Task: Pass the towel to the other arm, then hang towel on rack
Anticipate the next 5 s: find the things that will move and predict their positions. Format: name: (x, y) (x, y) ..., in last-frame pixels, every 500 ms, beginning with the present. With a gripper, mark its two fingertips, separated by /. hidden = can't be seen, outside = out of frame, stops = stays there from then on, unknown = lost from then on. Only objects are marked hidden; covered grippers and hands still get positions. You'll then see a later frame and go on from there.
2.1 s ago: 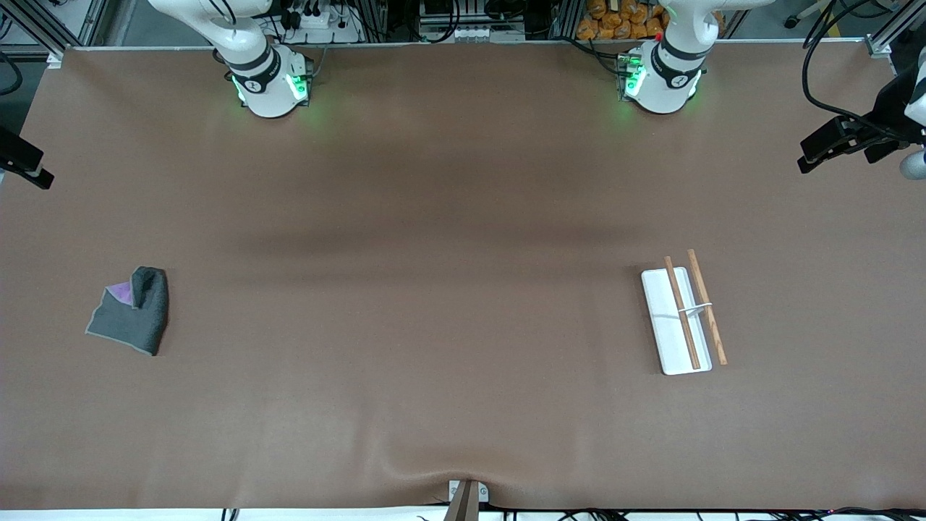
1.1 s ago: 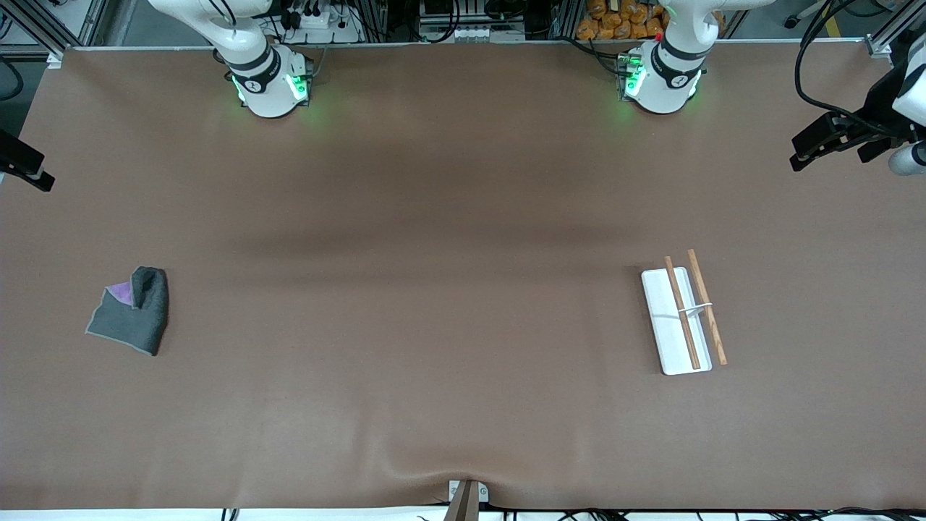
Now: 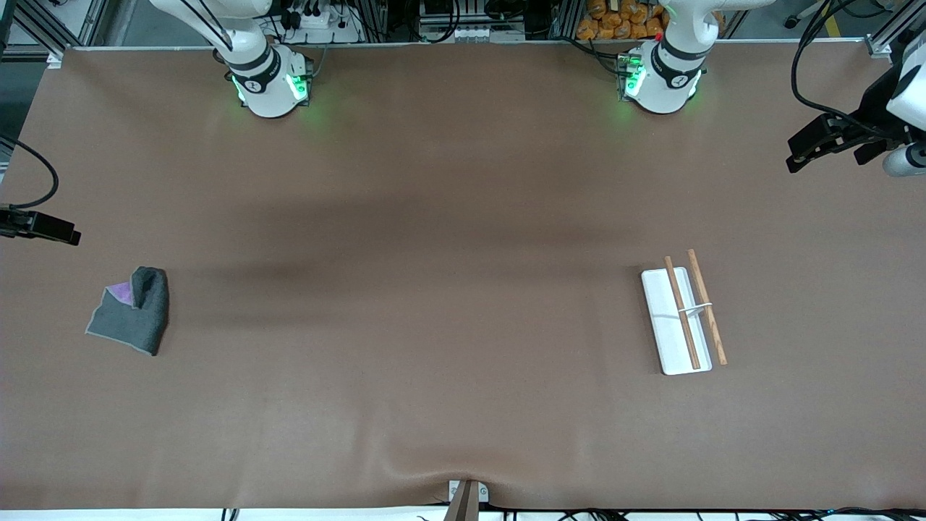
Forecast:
grey and purple towel: (133, 310) (133, 310) (133, 310) (133, 310) (133, 310) (133, 310) (133, 310) (133, 310) (140, 310) (173, 302) (246, 283)
robot's left gripper: (791, 168)/(853, 160) (790, 170)/(852, 162) (788, 173)/(849, 165) (788, 173)/(849, 166) (788, 174)/(849, 166) (788, 174)/(849, 166) (789, 174)/(850, 166) (785, 178)/(846, 170) (783, 184)/(843, 177) stops
robot's right gripper: (17, 232)/(75, 239) (23, 250)/(75, 260) (48, 273)/(92, 284) (83, 288)/(121, 295) (91, 299)/(123, 300) (110, 295)/(135, 296) (123, 289)/(143, 290) (134, 288)/(136, 288) (149, 283)/(149, 283) (169, 277)/(170, 277) (213, 262)/(214, 263)

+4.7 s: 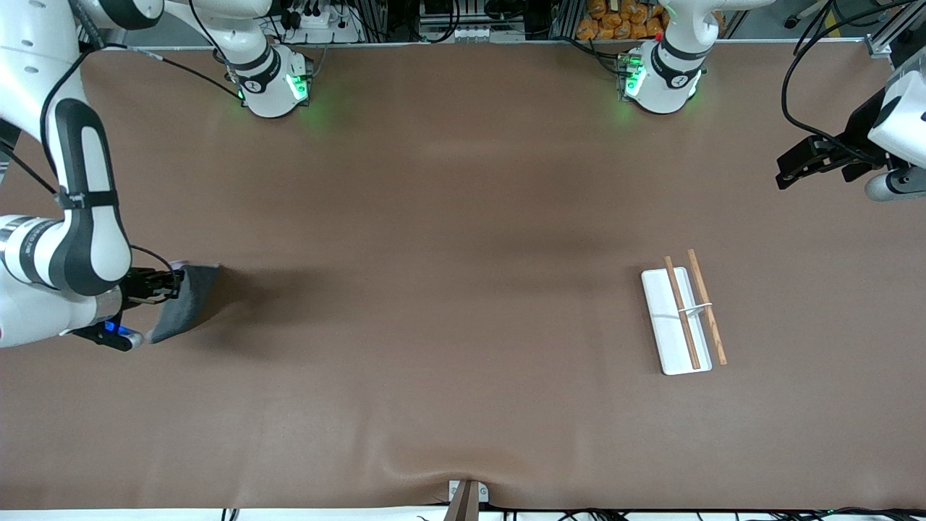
grey and purple towel: (187, 298) (270, 279) (338, 274) (390, 278) (464, 282) (493, 288) (498, 289) (513, 286) (517, 287) stops
robot's left gripper: (781, 184)/(841, 177) (779, 185)/(838, 179) (780, 187)/(840, 181) (777, 189)/(835, 183) (729, 209)/(776, 208) (673, 251)/(703, 238) (616, 288)/(634, 258) (577, 289)/(595, 254) (551, 295)/(567, 259) (549, 295)/(563, 258) (548, 301)/(560, 263)
robot's right gripper: (180, 273)/(181, 274) (235, 260)/(235, 260) (311, 249)/(311, 249) (366, 251)/(366, 252) (445, 258)/(445, 259) (490, 259)/(490, 259) (508, 254)/(507, 255) (518, 253)/(518, 254) stops

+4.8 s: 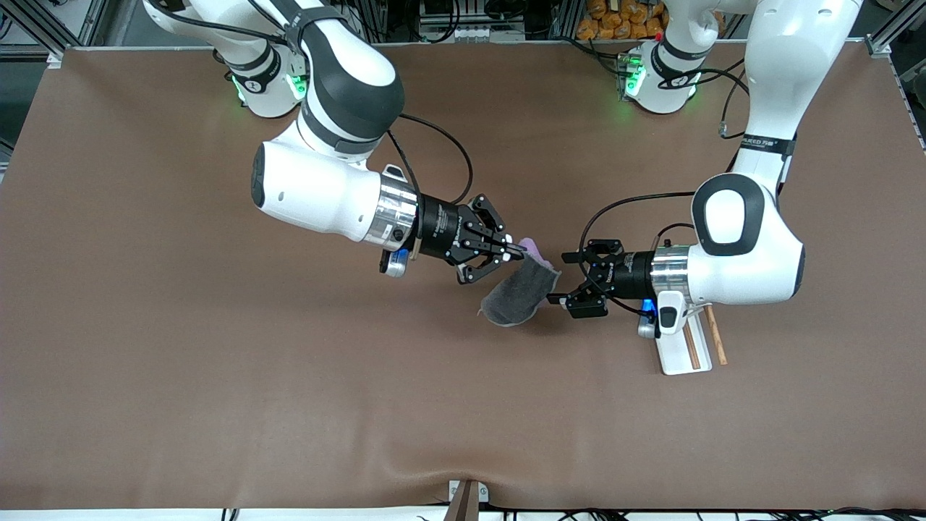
grey and purple towel: (522, 288) (520, 288) (519, 289) (519, 289) (522, 287) (520, 288) (551, 293) (588, 298) (623, 300) (654, 302) (682, 305)
robot's left gripper: (548, 297)/(561, 259) (537, 300)/(548, 264) (534, 301)/(543, 267) (536, 303)/(544, 271) (549, 312)/(555, 280) (545, 301)/(547, 289) (563, 303)/(563, 303) (630, 295)/(630, 295) (660, 291)/(660, 291) (678, 289)/(679, 289) (717, 291)/(718, 291)
robot's right gripper: (524, 254)/(524, 255) (524, 254)/(524, 255) (524, 254)/(524, 255) (524, 254)/(523, 255) (523, 255)/(523, 255) (523, 255)/(523, 255) (523, 255)/(523, 256) (518, 239)/(514, 274) (475, 243)/(473, 296) (414, 264)/(421, 312) (337, 287)/(361, 325)

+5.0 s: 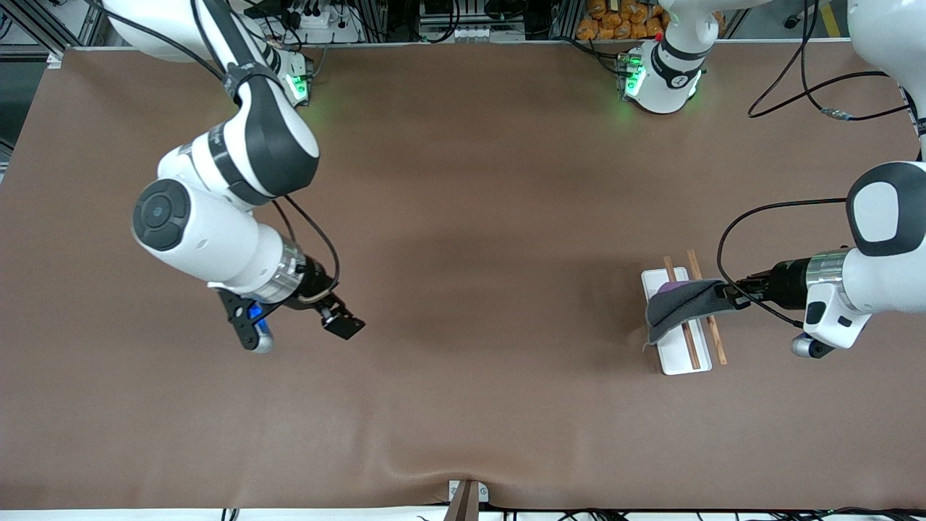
grey and purple towel: (683, 305) (697, 308) (705, 305) (704, 305) (703, 306) (684, 311) stops
robot's left gripper: (718, 291)/(718, 291) (749, 291)/(750, 291) (767, 286)/(768, 286) (769, 284)/(769, 283) (776, 283)/(777, 283) (771, 285)/(781, 281) (782, 287)/(812, 277) (801, 258)/(847, 255) (833, 228)/(889, 226) (845, 215)/(911, 215) (858, 202)/outside
robot's right gripper: (334, 288)/(359, 326) (253, 286)/(292, 315) (156, 273)/(207, 287) (49, 240)/(107, 247) (28, 210)/(87, 215) (36, 206)/(95, 212) (3, 202)/(67, 208) (6, 192)/(71, 197) outside/(61, 194) stops

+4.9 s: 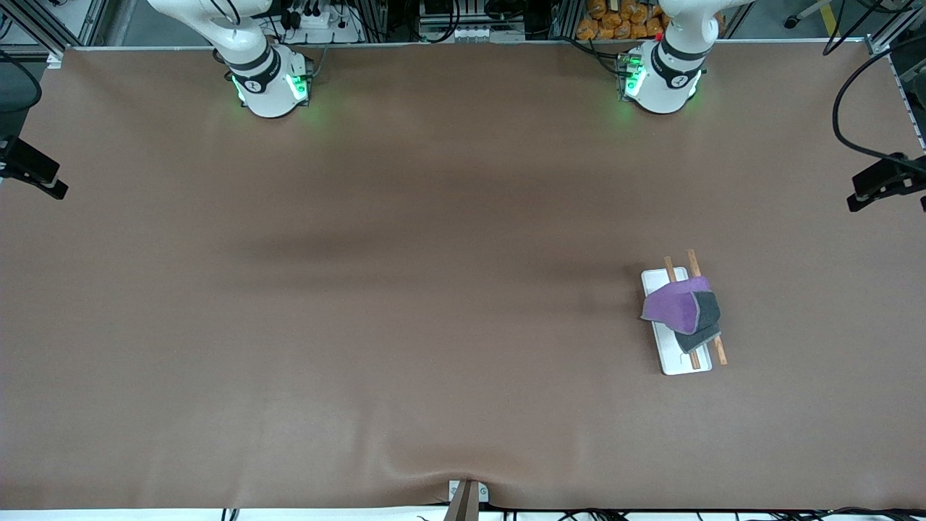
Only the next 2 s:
robot's left gripper: (853, 206)/(921, 206) (850, 194)/(922, 195) (835, 188)/(905, 187) (825, 176)/(891, 175) (809, 171)/(874, 171)

